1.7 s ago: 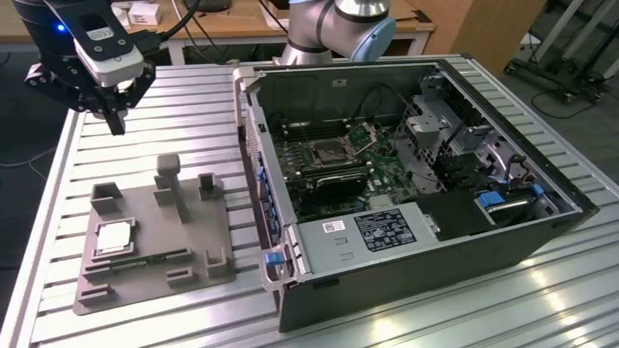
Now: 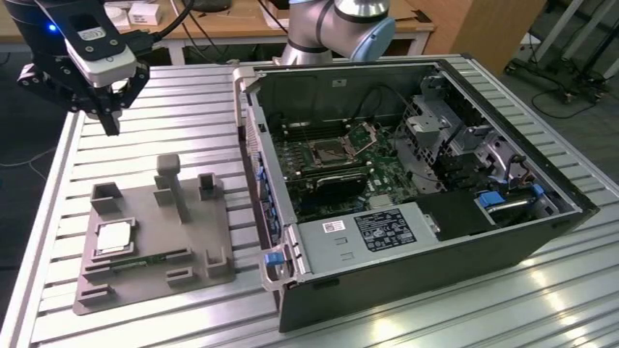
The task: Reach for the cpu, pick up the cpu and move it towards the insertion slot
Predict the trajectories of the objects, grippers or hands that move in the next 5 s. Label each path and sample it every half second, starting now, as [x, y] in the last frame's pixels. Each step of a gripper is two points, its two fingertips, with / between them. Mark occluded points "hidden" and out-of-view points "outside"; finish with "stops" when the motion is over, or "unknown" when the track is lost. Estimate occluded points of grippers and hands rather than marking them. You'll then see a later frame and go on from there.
gripper: [146, 171]/[145, 171] [142, 171]/[142, 171] [142, 171]/[141, 171] [141, 171]/[141, 171] [141, 171]/[141, 171] [141, 171]/[140, 171] [135, 174]/[127, 175] [139, 181]/[113, 185] [144, 189]/[103, 194] [148, 192]/[95, 200] [150, 191]/[92, 200]

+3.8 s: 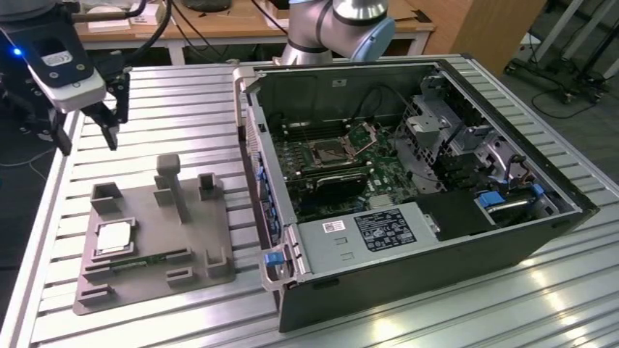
gripper: [142, 186]/[108, 191] [147, 192]/[96, 199] [150, 191]/[92, 200] [150, 191]/[92, 200] [150, 191]/[92, 200] [150, 192]/[92, 200] [151, 196]/[94, 204] [152, 200]/[96, 208] [153, 205]/[97, 214] [154, 210]/[99, 219] [154, 211]/[99, 220]

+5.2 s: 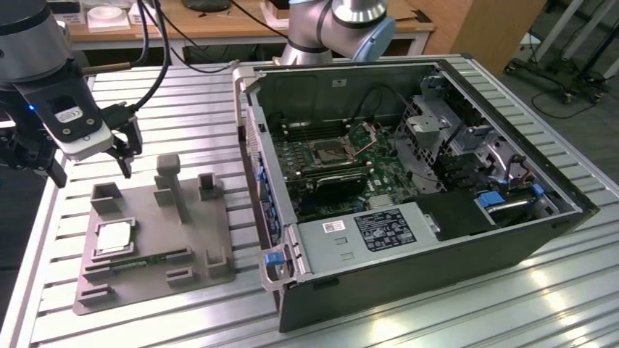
gripper: [154, 211]/[99, 220] [154, 211]/[99, 220] [154, 212]/[100, 221] [155, 218]/[101, 227] [156, 224]/[102, 233] [155, 227]/[101, 237] [155, 230]/[102, 241] [154, 234]/[107, 244] [154, 238]/[108, 247] [154, 242]/[108, 251] [154, 247]/[109, 257]

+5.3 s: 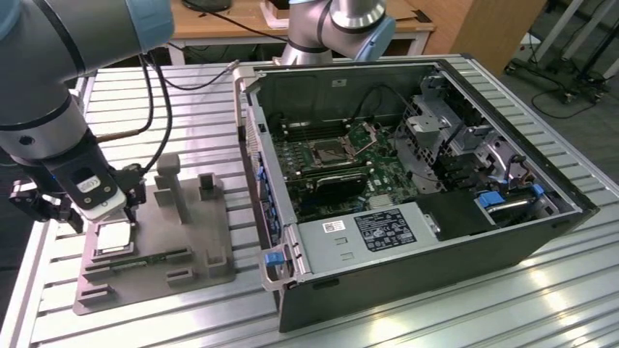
gripper: [155, 250]/[110, 260] [156, 254]/[111, 263] [157, 257]/[113, 267] [157, 260]/[114, 270] [158, 263]/[116, 272] [158, 264]/[117, 273] [156, 265]/[119, 273] stops

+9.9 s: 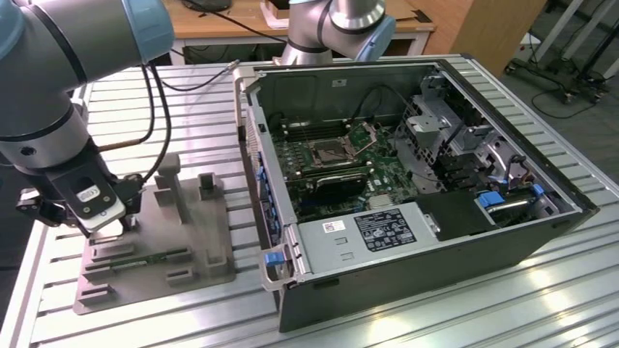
silver CPU in gray carrier: [107, 226] [106, 224] [105, 222] [103, 220] [102, 219] [101, 217] [100, 216] [99, 215] [98, 213] stops
gripper: [149, 258]/[118, 264] [149, 256]/[117, 262] [148, 255]/[116, 261] [147, 253]/[115, 259] [146, 251]/[114, 257] [146, 250]/[113, 256] [145, 248]/[112, 254] stops

